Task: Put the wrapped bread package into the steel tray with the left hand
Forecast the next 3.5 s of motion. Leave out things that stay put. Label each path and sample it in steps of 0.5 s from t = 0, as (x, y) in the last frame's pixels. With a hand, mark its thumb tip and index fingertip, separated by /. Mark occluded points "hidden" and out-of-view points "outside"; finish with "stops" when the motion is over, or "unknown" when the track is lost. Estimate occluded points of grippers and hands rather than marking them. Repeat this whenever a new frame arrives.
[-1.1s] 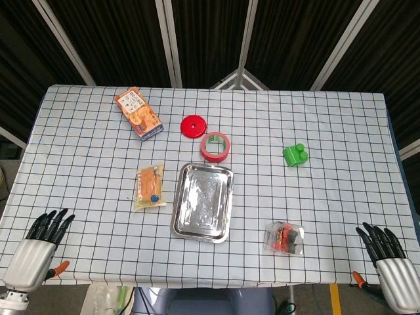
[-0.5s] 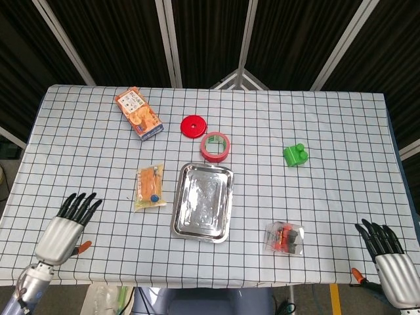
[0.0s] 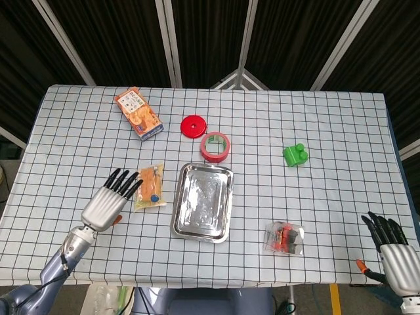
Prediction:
wrapped bread package: (150, 188) (150, 188) (147, 187) (144, 188) (156, 188) (197, 197) (198, 210) (192, 215)
left hand: (121, 217)/(142, 180) (141, 206)/(162, 175) (149, 199)/(164, 180) (148, 195)/(159, 182) (162, 195)/(174, 180) (204, 204)/(217, 186) (200, 214)/(220, 187) (161, 224)/(186, 187)
right hand: (357, 261)/(362, 216) (364, 253)/(371, 210) (368, 251)/(377, 208) (368, 251)/(378, 207) (367, 252)/(377, 208) (368, 251)/(378, 207) (369, 254)/(379, 209) (362, 257)/(368, 213)

